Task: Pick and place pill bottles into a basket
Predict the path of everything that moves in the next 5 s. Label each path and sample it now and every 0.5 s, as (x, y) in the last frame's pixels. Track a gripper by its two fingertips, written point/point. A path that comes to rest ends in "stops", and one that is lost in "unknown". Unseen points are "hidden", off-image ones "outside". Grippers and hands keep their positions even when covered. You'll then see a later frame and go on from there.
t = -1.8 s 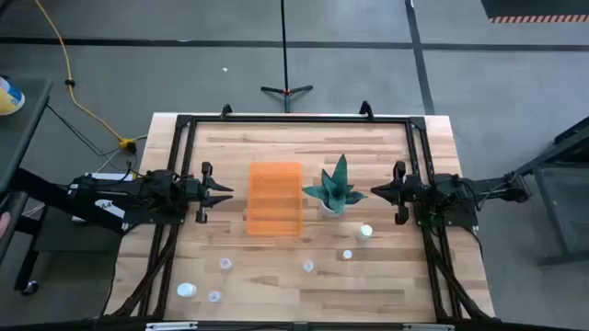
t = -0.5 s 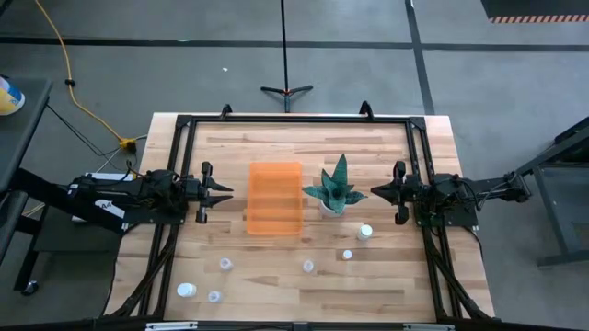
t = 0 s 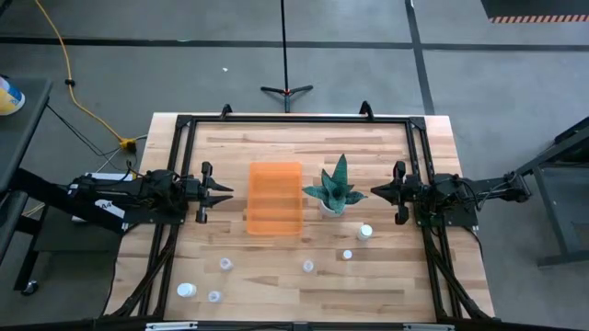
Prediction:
robot's right gripper: (371, 190)/(371, 190) (371, 190)/(371, 190) (371, 190)/(371, 190) (371, 190)/(371, 190) (372, 184)/(372, 184) (377, 182)/(377, 182) (377, 197)/(374, 183) (349, 209)/(348, 192) (352, 241)/(353, 224) (356, 253)/(358, 237) (361, 240)/(365, 225)

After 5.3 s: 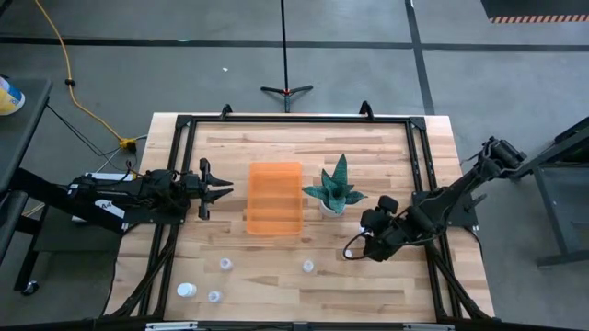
large white pill bottle: (364, 233) (364, 233) (364, 233) (362, 233) (347, 234) (315, 235) (295, 235) hidden hidden (271, 218) (272, 221)
robot's right gripper: (361, 235)/(365, 221) (361, 238)/(365, 225) (361, 239)/(364, 227) (361, 238)/(364, 229) (342, 239)/(343, 228) (313, 243)/(312, 231) (292, 238)/(292, 227) (278, 229)/(277, 219) (263, 219)/(263, 209) (268, 222)/(268, 213) (270, 226)/(269, 213)

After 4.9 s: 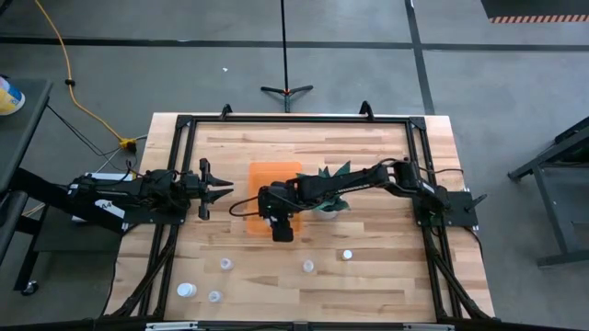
robot's right gripper: (270, 225)/(270, 213) (254, 207)/(254, 193) (284, 251)/(282, 237) (303, 271)/(301, 258) (305, 271)/(303, 258) (307, 273)/(305, 260) (307, 272)/(305, 261) (306, 270)/(304, 261) (283, 251)/(281, 242) (286, 222)/(285, 214) (288, 227)/(287, 218)

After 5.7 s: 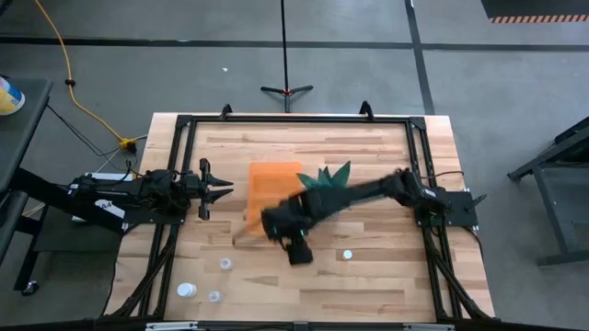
robot's right gripper: (289, 247)/(287, 235) (320, 265)/(320, 253) (321, 270)/(322, 260) (334, 259)/(337, 250) (330, 265)/(331, 255) (337, 254)/(338, 243) (339, 264)/(341, 247) (340, 263)/(343, 246) (342, 264)/(345, 247) (343, 260)/(346, 249) (340, 261)/(341, 254)

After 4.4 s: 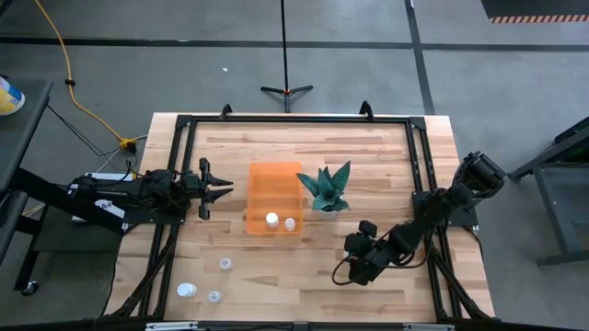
small white pill bottle: (347, 255) (347, 255) (327, 247) (301, 240) (279, 236) (268, 226) (264, 223) (262, 221) hidden hidden hidden
robot's right gripper: (343, 261)/(346, 249) (341, 260)/(343, 253) (319, 257)/(320, 250) (290, 241)/(290, 233) (275, 241)/(275, 233) (261, 230)/(262, 222) (259, 226)/(259, 219) (258, 225)/(258, 218) (266, 228)/(266, 220) (272, 231)/(272, 223) (273, 229)/(273, 220)

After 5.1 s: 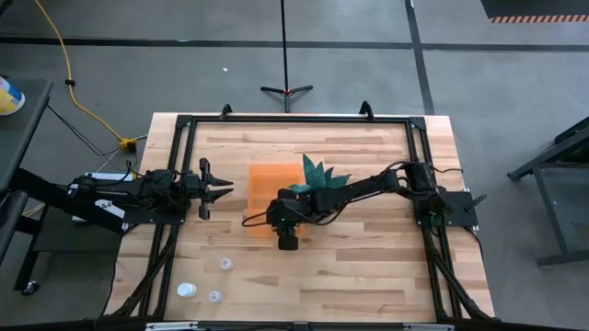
robot's left gripper: (233, 183)/(233, 190) (233, 183)/(233, 190) (233, 183)/(233, 191) (233, 183)/(233, 191) (233, 183)/(233, 190) (233, 183)/(233, 190) (233, 183)/(233, 190) (233, 183)/(233, 190) (232, 179)/(233, 192) (236, 182)/(233, 199) (246, 209)/(243, 219)
robot's right gripper: (273, 230)/(273, 220) (261, 231)/(260, 221) (290, 266)/(289, 260) (300, 262)/(300, 259) (345, 201)/(345, 201) (365, 194)/(365, 193) (364, 183)/(364, 183) (366, 183)/(366, 183) (368, 178)/(368, 178) (370, 168)/(370, 168) (370, 167)/(370, 167)

